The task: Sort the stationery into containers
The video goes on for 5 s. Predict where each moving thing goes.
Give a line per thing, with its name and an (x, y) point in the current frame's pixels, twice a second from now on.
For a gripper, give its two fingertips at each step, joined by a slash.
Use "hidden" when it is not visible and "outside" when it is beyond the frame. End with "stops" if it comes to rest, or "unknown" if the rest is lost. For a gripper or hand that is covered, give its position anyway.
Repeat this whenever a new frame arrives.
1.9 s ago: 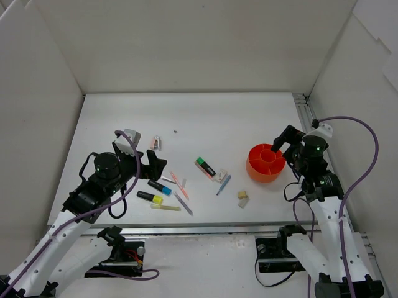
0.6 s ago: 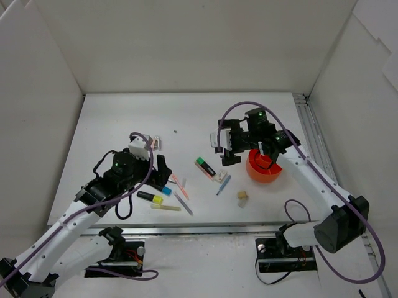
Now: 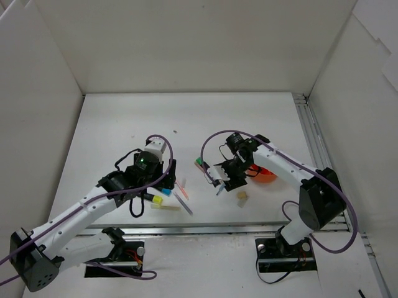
blue pen: (224, 185) (224, 185) (224, 185) hidden (228, 151) (230, 145) (231, 142) (232, 142) (234, 144) (233, 158) (228, 162)
robot's left gripper: (152, 173)/(175, 177) (151, 170)/(175, 174) (149, 169)/(173, 173) (149, 169)/(173, 173) (167, 176)/(187, 182) (177, 178)/(190, 182) (181, 180)/(188, 182) (182, 183)/(187, 184) (186, 182)/(187, 183) (199, 176)/(200, 176) (203, 184)/(204, 185)
robot's right gripper: (230, 188)/(224, 177) (228, 191)/(222, 184) (226, 187)/(221, 181) (225, 183)/(224, 182) (226, 159)/(226, 156) (231, 147)/(232, 145) (232, 145)/(233, 143) (233, 144)/(234, 143) (235, 146)/(235, 143) (238, 157)/(237, 154) (228, 163)/(226, 161)

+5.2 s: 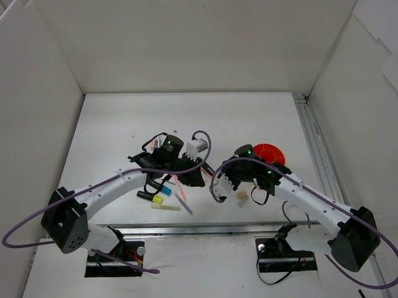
blue pen: (225, 163) (222, 163) (220, 165) (218, 166) (217, 167) (216, 167) (215, 168) hidden hidden hidden hidden
robot's left gripper: (203, 184)/(204, 184) (203, 185)/(204, 186) (203, 185)/(204, 186) (202, 183)/(204, 184) (202, 184)/(203, 185) (202, 184)/(203, 185) (202, 184)/(203, 185) (202, 184)/(203, 184) (205, 184)/(206, 184) (208, 185)/(209, 185) (218, 152)/(219, 153)
robot's right gripper: (224, 165)/(222, 163) (219, 164)/(217, 163) (217, 167)/(216, 165) (217, 169)/(216, 167) (217, 170)/(216, 168) (217, 170)/(216, 168) (216, 171)/(214, 169) (211, 172)/(210, 170) (214, 175)/(212, 173) (216, 177)/(214, 175) (200, 195)/(199, 194)

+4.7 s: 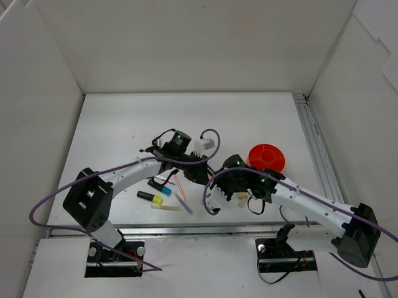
blue pen: hidden (215, 142) (208, 149) hidden hidden (198, 179) (199, 142) (242, 133) (258, 143) hidden hidden
clear pen cap: hidden (211, 151) (205, 157) hidden hidden (190, 183) (191, 141) (242, 126) (259, 135) hidden hidden
robot's left gripper: (209, 182)/(210, 183) (217, 152)/(218, 153) (202, 161)/(203, 162) (197, 179)/(199, 179) (196, 182)/(198, 183) (185, 177)/(201, 184) (145, 142)/(167, 147) (135, 162)/(157, 160) stops
robot's right gripper: (215, 177)/(214, 175) (201, 193)/(199, 192) (213, 185)/(205, 171) (214, 178)/(204, 160) (198, 170)/(194, 163) (198, 172)/(197, 169) (191, 144)/(192, 141) (239, 131)/(241, 130) (256, 145)/(258, 144) (256, 150)/(262, 149) (241, 153)/(260, 149)

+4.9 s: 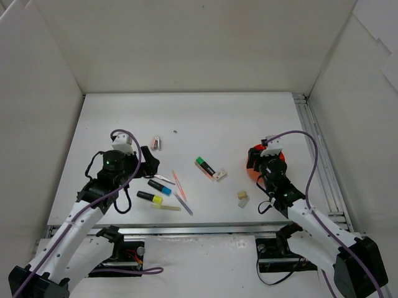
pale orange pen: (204, 171) hidden hidden hidden hidden hidden hidden (260, 152) (266, 160) hidden hidden
robot's left gripper: (136, 163)/(158, 160) (134, 170)/(156, 167) (132, 173)/(154, 169) (132, 173)/(153, 169) (132, 174)/(153, 170) (131, 173)/(152, 170) (127, 175)/(149, 170) (128, 179)/(150, 172) stops
robot's right gripper: (250, 151)/(264, 149) (202, 155)/(221, 142) (193, 184)/(209, 169) (192, 184)/(206, 171) (200, 180)/(202, 177) (198, 154)/(199, 152) (229, 130)/(228, 127) (267, 151)/(265, 149) (271, 160)/(269, 158) (268, 160)/(265, 158) (266, 161)/(251, 149)

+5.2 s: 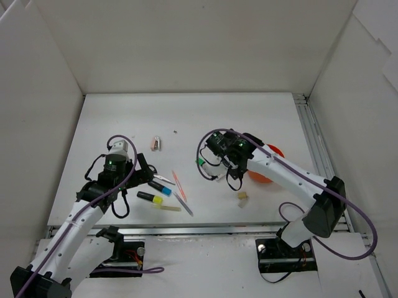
thin neon orange pen: (179, 186) (179, 186) (179, 186) (179, 186) (184, 181) (191, 181) (227, 148) (261, 147) (260, 154) (256, 160) (255, 160)
robot's left gripper: (130, 178)/(152, 172) (130, 175)/(151, 170) (125, 184)/(147, 176) (125, 187)/(146, 178) (125, 188)/(146, 180) (125, 188)/(146, 179) (128, 186)/(149, 178) (131, 186)/(153, 179) (133, 185)/(154, 178) (135, 185)/(156, 179) (133, 181)/(155, 176)
robot's right gripper: (250, 155)/(234, 136) (205, 132)/(221, 110) (179, 170)/(197, 157) (175, 180)/(193, 169) (183, 176)/(186, 174) (184, 174)/(186, 173) (223, 137)/(225, 136) (263, 140)/(265, 139) (259, 148)/(261, 147) (242, 150)/(264, 143) (194, 171)/(211, 156)

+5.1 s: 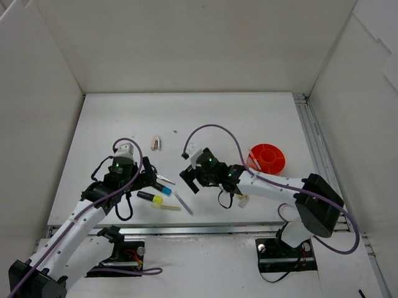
purple pen: (183, 204) (183, 204) hidden hidden (244, 148) (259, 152) (258, 159) (257, 163) hidden (257, 164) (257, 164)
robot's left gripper: (133, 181)/(155, 176) (131, 182)/(153, 177) (129, 184)/(151, 178) (129, 185)/(151, 179) (133, 178)/(155, 174) (137, 173)/(160, 171) (139, 172)/(161, 171) (147, 175)/(168, 176) (168, 201)/(186, 212) (137, 195)/(159, 187) (127, 195)/(146, 182)
robot's right gripper: (190, 182)/(205, 166) (175, 194)/(191, 180) (185, 192)/(188, 190) (197, 182)/(199, 181) (236, 141)/(238, 140) (257, 143)/(259, 142) (251, 149)/(256, 146) (242, 153)/(263, 142) (235, 153)/(254, 143) (195, 182)/(206, 163) (169, 218)/(173, 196)

